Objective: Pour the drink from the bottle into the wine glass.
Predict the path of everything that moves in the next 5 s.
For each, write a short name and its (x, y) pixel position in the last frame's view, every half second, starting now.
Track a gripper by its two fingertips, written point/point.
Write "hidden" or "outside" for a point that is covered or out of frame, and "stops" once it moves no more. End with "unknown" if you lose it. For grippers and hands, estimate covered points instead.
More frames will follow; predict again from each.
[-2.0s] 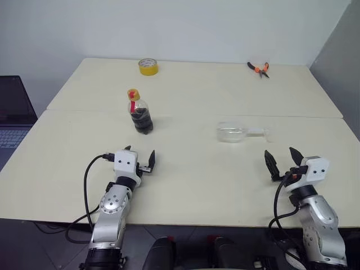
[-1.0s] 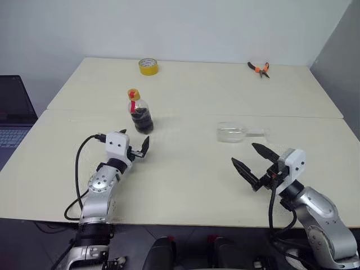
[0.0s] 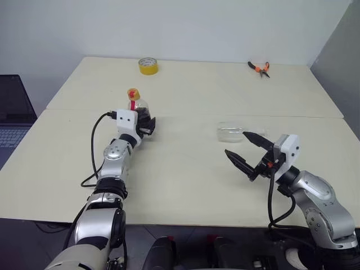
cola bottle: (140, 114) (142, 112) (151, 115) (196, 134) (212, 148) stops
yellow bottle cap: (133, 94) (136, 92) (146, 95) (199, 114) (219, 128) (222, 133) stops
left gripper: (133, 113)/(155, 117) (136, 110)/(152, 113) (146, 113)/(162, 116) (195, 131)/(209, 140) (215, 145)/(224, 157) (217, 148)/(225, 160) (217, 148)/(225, 160) (217, 148)/(225, 160) (217, 147)/(225, 159) (215, 146)/(223, 156) (215, 147)/(222, 157)
right gripper: (225, 150)/(242, 132) (221, 146)/(238, 127) (215, 156)/(228, 130) (217, 144)/(235, 122) (214, 144)/(233, 122) (214, 134)/(229, 118) (216, 132)/(225, 122) (215, 135)/(224, 124) (214, 136)/(222, 126) (215, 135)/(219, 124) (217, 134)/(224, 115)

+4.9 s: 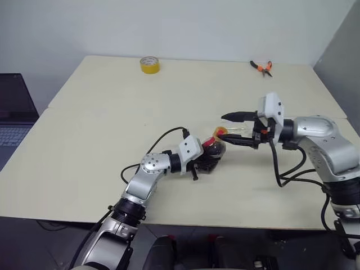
left gripper: (214, 147)/(221, 157) (217, 146)/(224, 156) (215, 143)/(223, 153) (214, 142)/(222, 152) (214, 142)/(222, 152) (214, 142)/(222, 152) (214, 141)/(222, 151) (213, 140)/(220, 150) (212, 143)/(218, 153) (214, 143)/(221, 153) (214, 143)/(222, 153)
right gripper: (217, 136)/(221, 117) (216, 124)/(236, 108) (205, 132)/(227, 117) (213, 130)/(221, 125) (216, 129)/(221, 126) (214, 133)/(227, 126) (215, 133)/(227, 127) (214, 131)/(222, 122) (220, 135)/(230, 115) (208, 132)/(225, 112) (214, 131)/(234, 113)

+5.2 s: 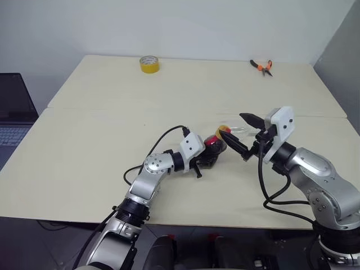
right gripper: (219, 130)/(239, 114) (212, 128)/(233, 110) (221, 131)/(242, 117) (228, 134)/(248, 120) (222, 132)/(242, 116) (231, 134)/(251, 120) (224, 131)/(244, 117) (215, 128)/(235, 114) (220, 132)/(241, 118) (221, 137)/(238, 123) (217, 129)/(229, 121)

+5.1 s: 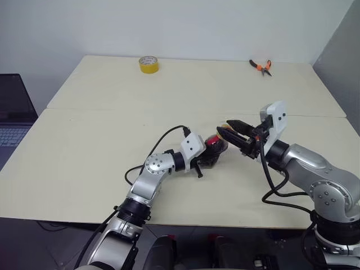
cola bottle: (214, 147) (214, 147) (211, 144) (207, 137) (197, 130) (165, 120) (141, 115) (138, 117) (135, 118) (133, 119) (132, 119)
yellow bottle cap: (224, 130) (228, 130) (240, 138) (263, 159) (277, 173) hidden hidden hidden (277, 173) (276, 173) hidden
left gripper: (214, 143)/(222, 152) (214, 142)/(221, 152) (211, 140)/(219, 149) (204, 134)/(214, 143) (192, 128)/(203, 135) (159, 120)/(171, 124) (133, 114)/(149, 115) (147, 126)/(164, 133) (160, 138)/(179, 152) (181, 132)/(197, 150) (190, 129)/(205, 148)
right gripper: (217, 127)/(227, 121) (220, 126)/(227, 123) (231, 134)/(240, 131) (252, 157)/(267, 152) (256, 169)/(277, 160) (223, 155)/(242, 139) (197, 144)/(214, 123) (220, 145)/(237, 123) (243, 146)/(259, 124) (252, 141)/(261, 120) (254, 136)/(258, 123)

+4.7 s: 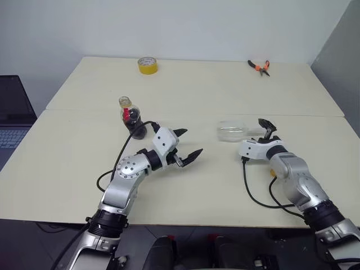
clear wine glass: (241, 133) (240, 132) (235, 107) (214, 118) (197, 129) (201, 130) (201, 130) stops
left gripper: (188, 130)/(203, 148) (191, 128)/(206, 147) (170, 131)/(186, 147) (161, 130)/(176, 150) (155, 127)/(168, 149) (157, 122)/(170, 146) (157, 120)/(170, 145) (134, 132)/(156, 146) (120, 134)/(147, 141) (115, 123)/(144, 129) (117, 121)/(142, 125)
right gripper: (253, 139)/(259, 119) (255, 134)/(257, 126) (246, 116)/(250, 110) (216, 131)/(222, 127) (193, 143)/(201, 141) (191, 151)/(201, 142) (193, 157)/(207, 141) (216, 163)/(230, 142) (222, 164)/(236, 139) (217, 163)/(229, 136) (212, 163)/(225, 135)

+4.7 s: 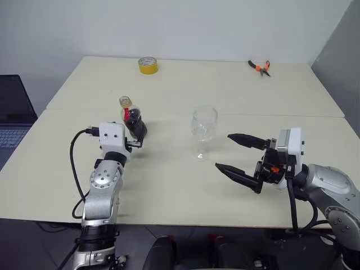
cola bottle: (133, 119) (132, 118) (135, 116) (153, 106) (170, 96) (179, 92) (181, 92) (184, 89) (182, 86) (183, 82) (185, 81)
left gripper: (115, 122)/(144, 128) (119, 120)/(141, 123) (126, 116)/(142, 118) (145, 106)/(159, 112) (163, 96)/(174, 104) (173, 84)/(179, 95) (179, 85)/(176, 97) (186, 81)/(181, 93) (183, 79)/(178, 91) (184, 75)/(179, 88) (187, 75)/(181, 87)
right gripper: (215, 164)/(227, 136) (211, 163)/(223, 134) (207, 162)/(220, 132) (207, 156)/(222, 129) (206, 149)/(223, 125) (202, 139)/(223, 117) (200, 138)/(221, 117) (199, 140)/(219, 119) stops

